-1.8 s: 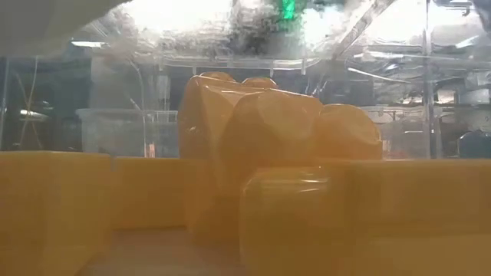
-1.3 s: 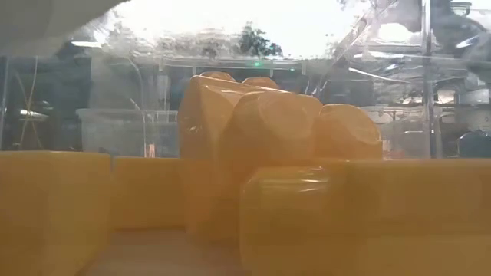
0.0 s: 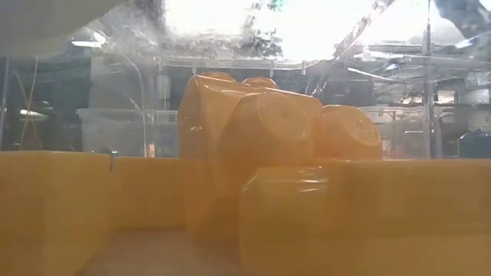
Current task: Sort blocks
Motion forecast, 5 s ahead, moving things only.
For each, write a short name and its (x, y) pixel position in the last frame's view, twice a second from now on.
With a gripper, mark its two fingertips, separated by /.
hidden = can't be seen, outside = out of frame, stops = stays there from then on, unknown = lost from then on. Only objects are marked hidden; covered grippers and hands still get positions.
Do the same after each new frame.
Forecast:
black robot gripper: outside (84, 143)/(112, 143) (83, 156)/(108, 156) (82, 162)/(106, 162) (86, 163)/(108, 161) (110, 112)/(129, 115) (107, 109)/(126, 116) (110, 135)/(123, 142) (110, 148)/(123, 149) (98, 157)/(117, 156) (88, 164)/(111, 161)

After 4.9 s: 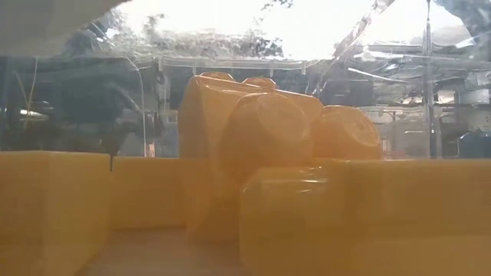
black robot gripper: (89, 164)/(112, 161) (85, 164)/(108, 160) (82, 163)/(105, 160) (78, 163)/(101, 159) (46, 123)/(69, 123) (55, 138)/(80, 138) (86, 153)/(109, 149) (138, 102)/(158, 105) (176, 81)/(197, 81) (184, 100)/(206, 100) (186, 119)/(208, 119)

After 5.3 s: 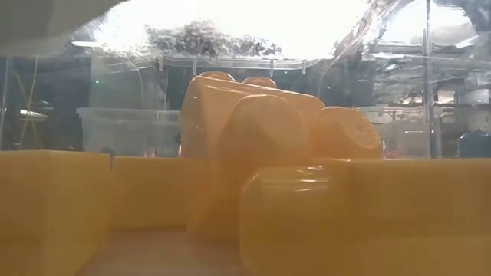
black robot gripper: (187, 130)/(209, 130) (182, 135)/(202, 135) (176, 139)/(196, 140) (167, 144)/(187, 146) (146, 141)/(169, 147) (143, 138)/(167, 147) (145, 136)/(168, 145) (144, 135)/(169, 146) (149, 138)/(172, 149) (148, 140)/(173, 150) (152, 139)/(176, 148)

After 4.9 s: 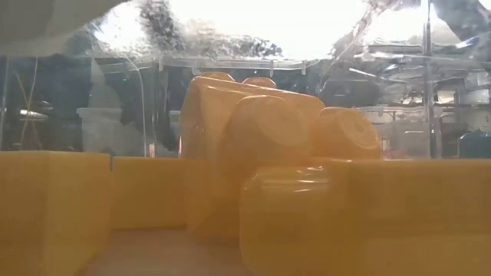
black robot gripper: (147, 141)/(173, 152) (169, 129)/(186, 130) (189, 111)/(209, 111) (186, 130)/(206, 130) (175, 153)/(195, 155) (164, 159)/(186, 161) (177, 125)/(198, 125) outside outside outside outside

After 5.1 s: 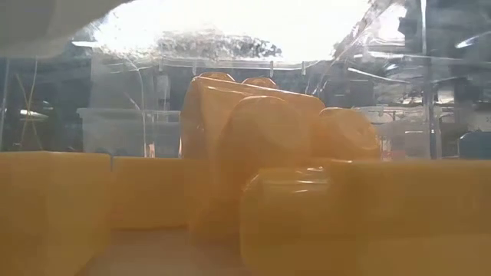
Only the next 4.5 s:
clear plastic bin of yellow blocks: (245, 146) (245, 146) (245, 146) (245, 146) (269, 147) (282, 147) stops

